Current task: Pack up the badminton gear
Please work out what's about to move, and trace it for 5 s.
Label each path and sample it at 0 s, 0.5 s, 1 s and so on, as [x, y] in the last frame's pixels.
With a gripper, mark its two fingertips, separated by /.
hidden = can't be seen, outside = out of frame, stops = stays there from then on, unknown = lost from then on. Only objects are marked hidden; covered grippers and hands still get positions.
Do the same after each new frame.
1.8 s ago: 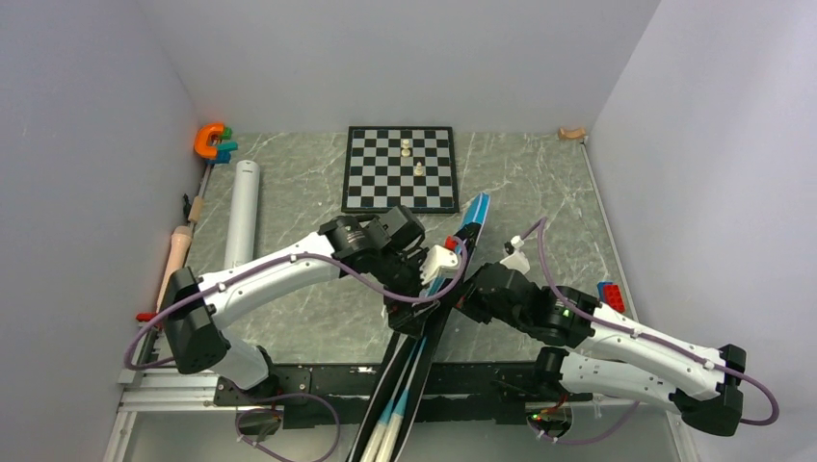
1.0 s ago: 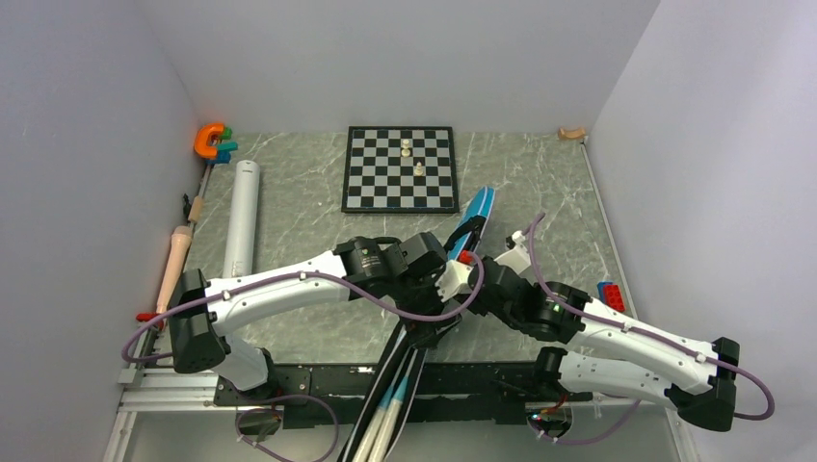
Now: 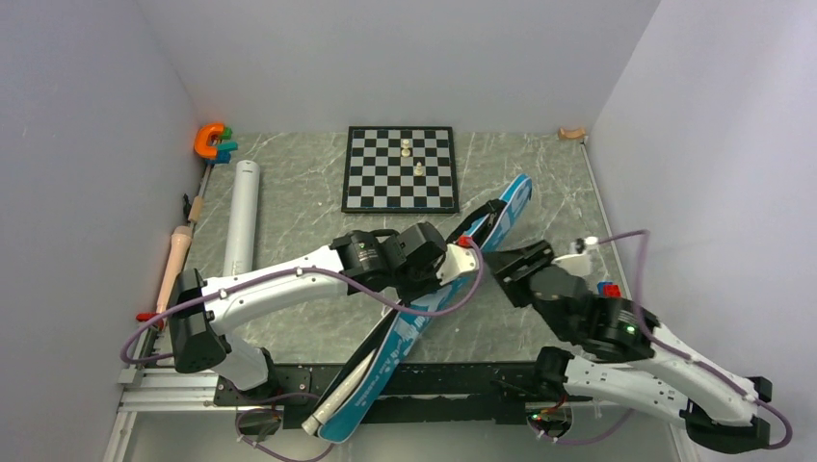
blue racket bag: [424, 306] [412, 300] [401, 287] [432, 264] [421, 264] [399, 265] [390, 265] [386, 266] stops
white-handled badminton racket: [416, 308] [404, 300] [394, 286] [426, 259] [417, 259] [395, 262] [386, 263] [382, 264] stops
white-handled badminton racket: [420, 310] [408, 302] [397, 288] [429, 261] [420, 262] [397, 264] [389, 265] [385, 266] stops
robot's left gripper: [424, 289]/[424, 290] [412, 284]/[412, 284] [400, 261]/[400, 261] [449, 244]/[449, 244] [421, 261]/[421, 262] [398, 259]/[398, 259] [392, 254]/[392, 255] [390, 257]/[390, 257] stops
robot's right gripper: [485, 252]/[494, 268] [511, 220]/[528, 233] [501, 196]/[519, 207] [517, 216]/[536, 228] [522, 223]/[541, 235] [504, 232]/[523, 244] [478, 250]/[494, 262] [475, 241]/[483, 248] stops

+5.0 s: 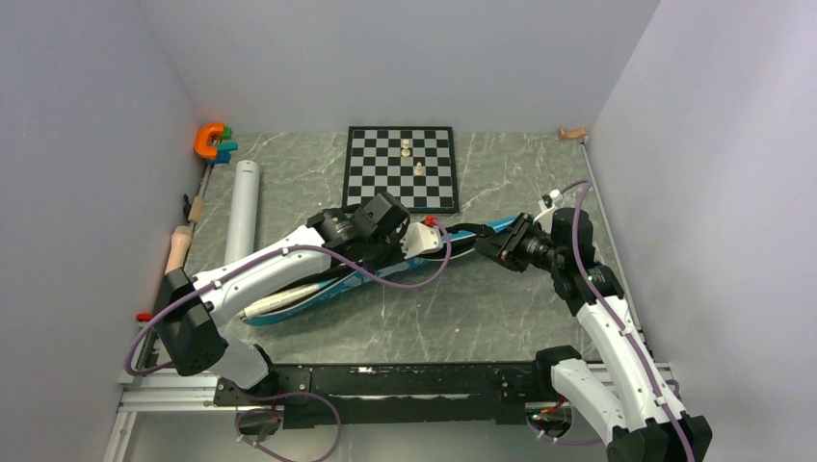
blue racket bag: [383, 268] [383, 268] [384, 268] [383, 269] [378, 270] [383, 264] [403, 235] [412, 220] [402, 221] [392, 220] [370, 233]
white-handled badminton racket: [379, 265] [379, 265] [379, 265] [378, 266] [373, 268] [378, 261] [399, 233] [408, 220] [397, 222] [388, 223] [372, 234]
white-handled badminton racket: [382, 268] [382, 268] [382, 268] [380, 269] [376, 270] [382, 264] [402, 235] [410, 222] [399, 225] [390, 225] [373, 238]
robot's left gripper: [386, 260]/[386, 261] [386, 260]/[386, 261] [386, 260]/[386, 261] [385, 262]/[385, 262] [382, 263]/[382, 263] [389, 265]/[389, 265] [423, 214]/[423, 214] [417, 204]/[417, 205] [402, 206]/[403, 206] [391, 206]/[391, 206] [375, 204]/[376, 204]
robot's right gripper: [476, 244]/[479, 247] [475, 248]/[476, 250] [475, 251]/[475, 251] [450, 260]/[450, 260] [412, 264]/[412, 264] [416, 245]/[423, 252] [450, 254]/[466, 265] [404, 251]/[433, 255] [362, 245]/[400, 243] [357, 243]/[382, 240] [378, 245]/[378, 245]

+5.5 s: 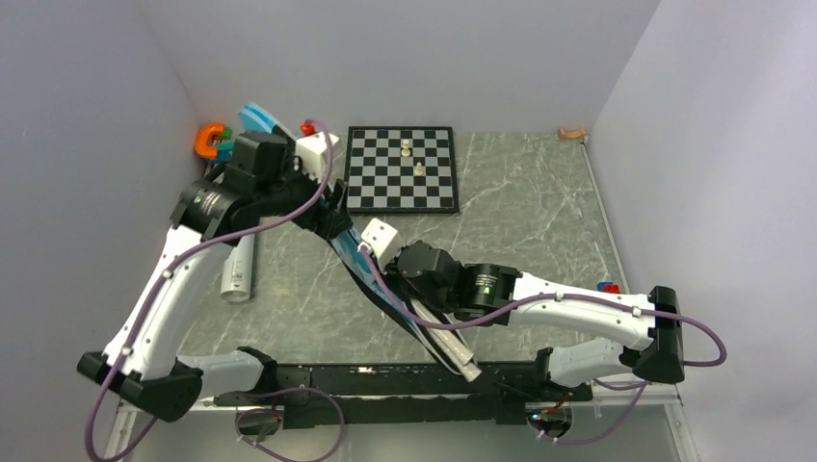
blue racket bag: [349, 245] [364, 263] [377, 281] [386, 286] [392, 286] [381, 278] [369, 271] [369, 272] [370, 273] [368, 276] [367, 279]
white-handled badminton racket: [357, 246] [372, 264] [384, 281] hidden hidden hidden hidden [379, 264] [379, 264] [376, 267] [374, 270]
white-handled badminton racket: [356, 250] [371, 267] [383, 283] hidden hidden hidden hidden [384, 269] [384, 269] [382, 272] [379, 275]
robot's left gripper: [323, 204]/[353, 224] [293, 215]/[320, 252] [294, 243]/[301, 289] [324, 243]/[313, 283] [326, 253]/[319, 273] [324, 261]/[324, 261] [329, 254]/[329, 254] [336, 261]/[336, 261] [337, 262]/[338, 263] [337, 271]/[337, 271] [336, 274]/[336, 274]
robot's right gripper: [379, 267]/[379, 266] [390, 288]/[390, 287] [407, 288]/[407, 287] [414, 292]/[414, 292] [421, 290]/[421, 289] [422, 280]/[430, 266] [409, 234]/[438, 217] [368, 292]/[386, 288] [360, 272]/[374, 273] [355, 266]/[363, 269] [356, 270]/[356, 270]

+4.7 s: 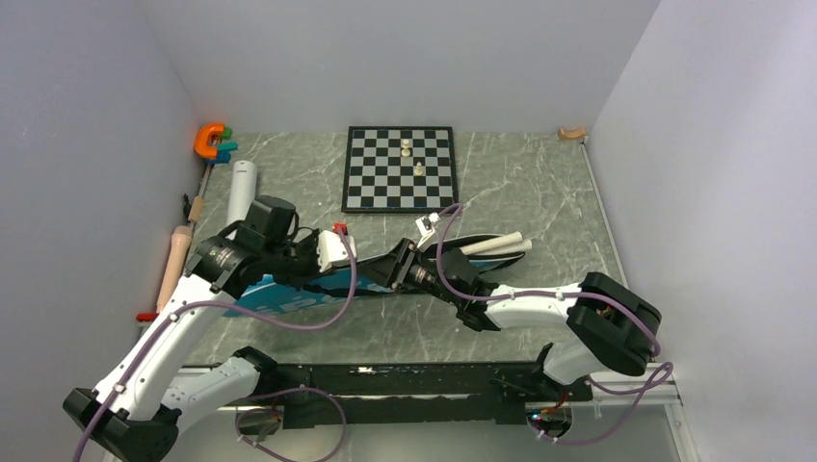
blue racket bag: [368, 277] [367, 280] [368, 283] [371, 289] [374, 291] [379, 290] [380, 289] [384, 291] [388, 292] [388, 269] [370, 247]
robot's left gripper: [337, 271]/[337, 271] [336, 274]/[336, 274] [336, 276]/[336, 276] [336, 277]/[336, 277] [335, 277]/[335, 278] [334, 273]/[334, 280] [377, 248]/[371, 293] [429, 267]/[418, 305] [435, 268]/[427, 297] [427, 276]/[427, 276] [429, 245]/[429, 245]
robot's right gripper: [355, 268]/[361, 270] [357, 269]/[357, 269] [379, 273]/[379, 273] [402, 279]/[402, 279] [443, 277]/[443, 277] [453, 282]/[453, 282] [443, 278]/[443, 278] [447, 281]/[447, 281] [448, 283]/[448, 283] [446, 280]/[447, 280] [438, 254]/[454, 254]

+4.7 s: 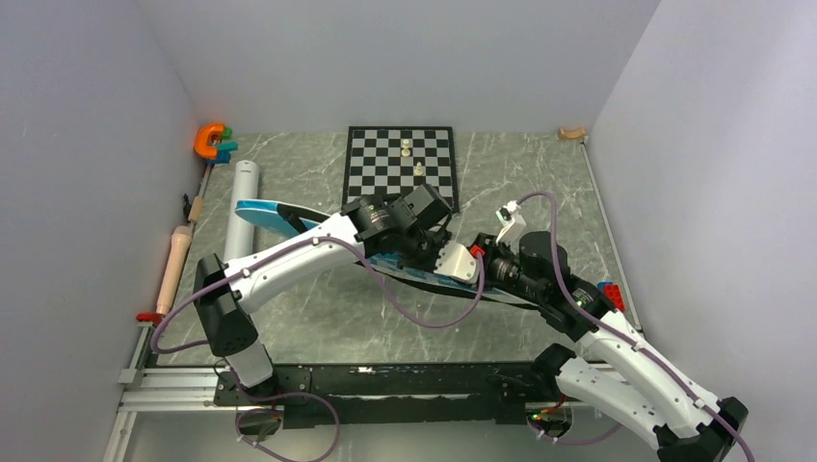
blue racket bag: [387, 254] [357, 242] [332, 260] [320, 273] [316, 273] [310, 277] [306, 279] [318, 276] stops
white-handled badminton racket: hidden [354, 230] [334, 251] [319, 265] [315, 265] [308, 270] [303, 272] [315, 269] stops
white-handled badminton racket: hidden [361, 232] [341, 255] [326, 269] [323, 269] [314, 273] [308, 276] [319, 273] stops
robot's left gripper: [429, 261]/[428, 262] [405, 226]/[405, 227] [372, 255]/[372, 256] [357, 267]/[357, 268] [357, 267]/[357, 268] [353, 270]/[353, 270] [350, 271]/[350, 272] [362, 267]/[362, 267] [355, 270]/[355, 271] [349, 271]/[349, 272] [356, 267]/[356, 268]
robot's right gripper: [439, 268]/[449, 268] [451, 235]/[465, 232] [523, 211]/[524, 211] [526, 240]/[526, 240] [509, 257]/[509, 257] [488, 256]/[488, 256] [473, 259]/[477, 260] [501, 237]/[501, 237] [477, 249]/[477, 249] [469, 257]/[469, 257] [484, 266]/[484, 266]

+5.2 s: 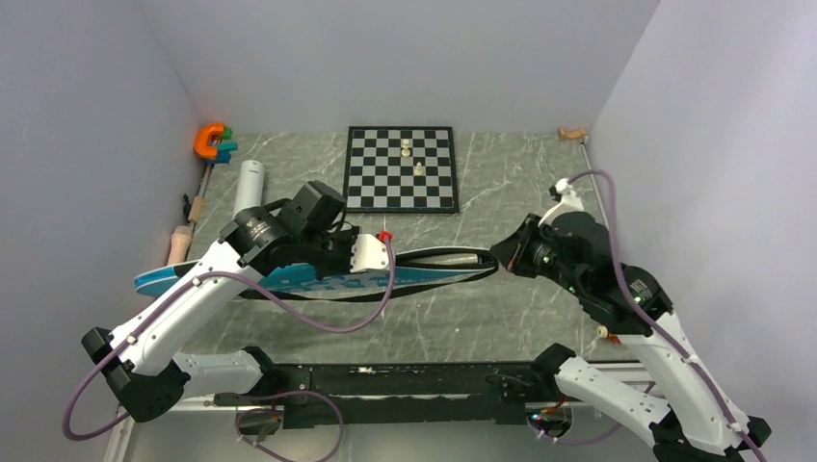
blue racket bag: [317, 276] [315, 277] [314, 277] [319, 277] [320, 274] [325, 269] [331, 271] [332, 275] [333, 276] [348, 274] [336, 280]
robot's left gripper: [357, 266]/[357, 267] [357, 266]/[357, 267] [356, 265]/[356, 266] [356, 263]/[356, 263] [358, 260]/[358, 261] [362, 249]/[362, 250] [366, 255]/[366, 256] [364, 262]/[364, 263] [362, 263]/[362, 264] [373, 262]/[373, 262] [368, 269]/[368, 269]
robot's right gripper: [492, 248]/[493, 248] [464, 261]/[464, 261] [471, 248]/[473, 248] [449, 214]/[458, 215] [461, 241]/[473, 241] [429, 255]/[437, 258] [385, 245]/[393, 245] [379, 246]/[382, 245] [375, 249]/[376, 249] [393, 252]/[394, 251] [439, 238]/[439, 238]

